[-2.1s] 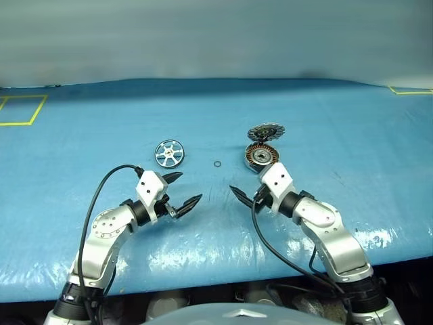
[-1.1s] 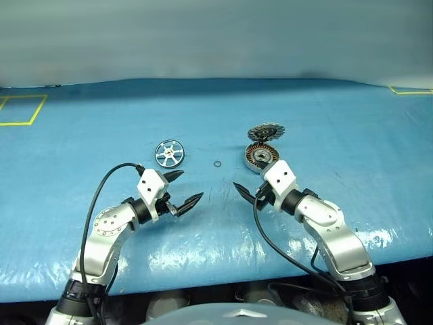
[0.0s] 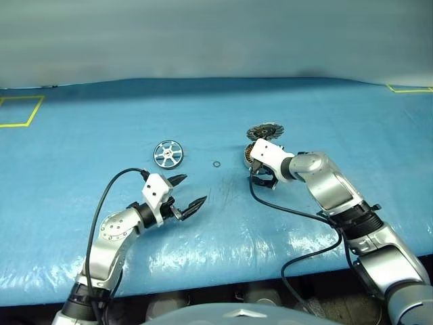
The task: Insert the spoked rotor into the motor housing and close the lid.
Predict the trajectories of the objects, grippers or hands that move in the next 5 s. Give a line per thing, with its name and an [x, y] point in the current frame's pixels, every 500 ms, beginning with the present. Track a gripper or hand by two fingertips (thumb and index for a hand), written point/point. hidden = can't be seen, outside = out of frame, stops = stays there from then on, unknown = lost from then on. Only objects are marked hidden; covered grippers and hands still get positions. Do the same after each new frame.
motor housing with copper coils: [261, 158] [259, 161] [248, 175] [232, 187] [225, 187] [222, 193] [223, 194] [224, 194] stops
round silver motor lid: [265, 132] [263, 135] [252, 150] [235, 162] [228, 162] [221, 169] [219, 173] [220, 172] stops
right gripper: [249, 177]/[266, 156] [251, 175]/[260, 163] [241, 191]/[250, 177] [224, 205]/[234, 190] [214, 206]/[227, 188] [211, 213]/[227, 192] [216, 212]/[226, 192] [222, 210]/[225, 192] [228, 209]/[223, 191] [232, 205]/[225, 187] [232, 206]/[225, 189]

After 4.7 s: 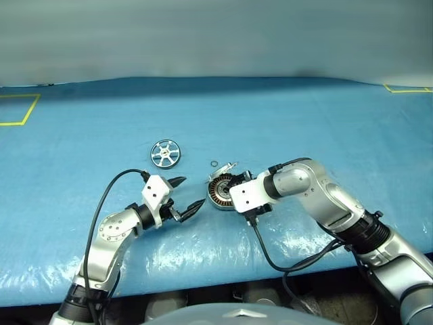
left gripper: [187, 178]/[206, 199] [189, 178]/[207, 200] [192, 180]/[211, 202] [193, 181]/[212, 202] [193, 181]/[211, 203] [181, 162]/[201, 182] [197, 142]/[214, 163] [206, 142]/[224, 162] [209, 150]/[228, 168] [216, 157]/[225, 166] [212, 160]/[215, 163]
right gripper: [233, 205]/[227, 186] [231, 207]/[225, 190] [223, 210]/[226, 192] [216, 211]/[223, 193] [213, 209]/[222, 194] [221, 212]/[227, 192] [233, 201]/[244, 183] [243, 189]/[259, 176] [247, 184]/[264, 173] [246, 186]/[263, 175] [244, 187]/[261, 176]

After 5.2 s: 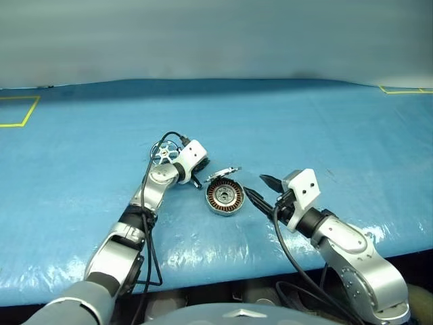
small dark ring washer: [208, 161] [202, 165] [202, 165] [202, 165] [202, 165] [202, 165] [202, 165] [201, 166] [198, 168] [199, 174] [223, 194]
left gripper: [207, 159]/[210, 162] [200, 160]/[202, 163] [194, 157]/[202, 165] [188, 153]/[202, 166] [188, 149]/[208, 167] [196, 156]/[216, 174] [197, 159]/[212, 172] [199, 163]/[207, 169] [196, 164]/[203, 170] [198, 170]/[203, 177] [223, 189]/[225, 199]
right gripper: [243, 187]/[260, 175] [240, 186]/[256, 173] [239, 187]/[254, 174] [238, 190]/[253, 176] [239, 193]/[253, 179] [239, 195]/[253, 181] [238, 196]/[253, 182] [237, 196]/[252, 182] [238, 195]/[252, 181] [240, 197]/[255, 183] [242, 203]/[255, 188]

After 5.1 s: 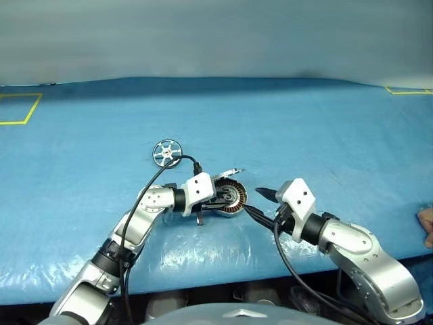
left gripper: [228, 192]/[229, 203] [226, 193]/[227, 204] [226, 192]/[228, 202] [228, 193]/[230, 202] [227, 194]/[230, 200] [224, 191]/[228, 203] [218, 188]/[221, 209] [203, 195]/[210, 213] [198, 194]/[206, 211] [182, 174]/[192, 190] [162, 150]/[175, 164]
right gripper: [242, 204]/[255, 189] [242, 205]/[255, 189] [241, 204]/[253, 188] [240, 204]/[252, 188] [239, 204]/[252, 188] [239, 204]/[251, 188] [237, 202]/[247, 188] [231, 194]/[232, 191] [220, 198]/[221, 195] [224, 205]/[226, 202] [230, 213]/[232, 209]
human hand: [426, 245]/[429, 233] [426, 245]/[429, 233] [426, 245]/[429, 233] [426, 245]/[429, 233] [426, 245]/[429, 233] [426, 245]/[429, 232] [424, 243]/[427, 230] [424, 243]/[427, 231] [424, 243]/[427, 231] [388, 225]/[386, 215] [344, 204]/[335, 197]

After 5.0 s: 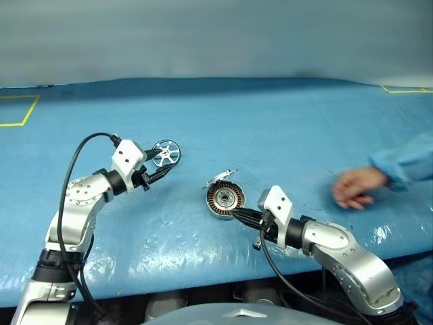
silver spoked rotor: [166, 154] [166, 154] [265, 168] [274, 194] [274, 194] [274, 193] [271, 192] [255, 181] [243, 190] [235, 193] [231, 196]
left gripper: [162, 150]/[175, 164] [157, 149]/[169, 163] [160, 152]/[171, 165] [183, 167]/[191, 183] [202, 190]/[206, 209] [200, 192]/[206, 211] [199, 192]/[206, 210] [198, 190]/[205, 208] [198, 191]/[205, 209] [198, 194]/[205, 213] [199, 198]/[206, 217]
right gripper: [230, 213]/[232, 209] [232, 209]/[233, 205] [235, 208]/[237, 204] [261, 194]/[263, 190] [275, 200]/[282, 177] [275, 201]/[278, 184] [272, 198]/[274, 185] [257, 191]/[260, 174] [244, 200]/[247, 183] [236, 203]/[239, 185] [231, 205]/[234, 187]
human hand: [344, 204]/[335, 197] [175, 156]/[164, 139] [274, 171]/[267, 159] [391, 249]/[379, 234] outside outside outside outside outside outside outside

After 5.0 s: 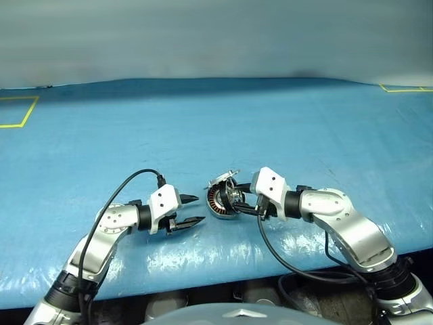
round silver motor lid: [222, 178] [230, 177] [221, 177] [221, 177] [221, 177] [222, 181] [224, 183] [226, 190] [228, 193] [229, 196] [229, 198]
left gripper: [199, 198]/[206, 217] [201, 198]/[207, 218] [202, 198]/[208, 217] [202, 198]/[208, 217] [202, 198]/[209, 217] [215, 188]/[219, 202] [229, 175]/[231, 183] [235, 176]/[236, 179] [221, 184]/[221, 187] [206, 192]/[207, 195] [202, 198]/[202, 200]
right gripper: [231, 205]/[234, 187] [236, 203]/[239, 184] [231, 213]/[235, 186] [226, 203]/[230, 187] [223, 197]/[224, 193] [228, 202]/[230, 198] [235, 209]/[237, 205] [241, 212]/[243, 207] [233, 209]/[243, 195] [225, 206]/[242, 184] [223, 208]/[238, 183]

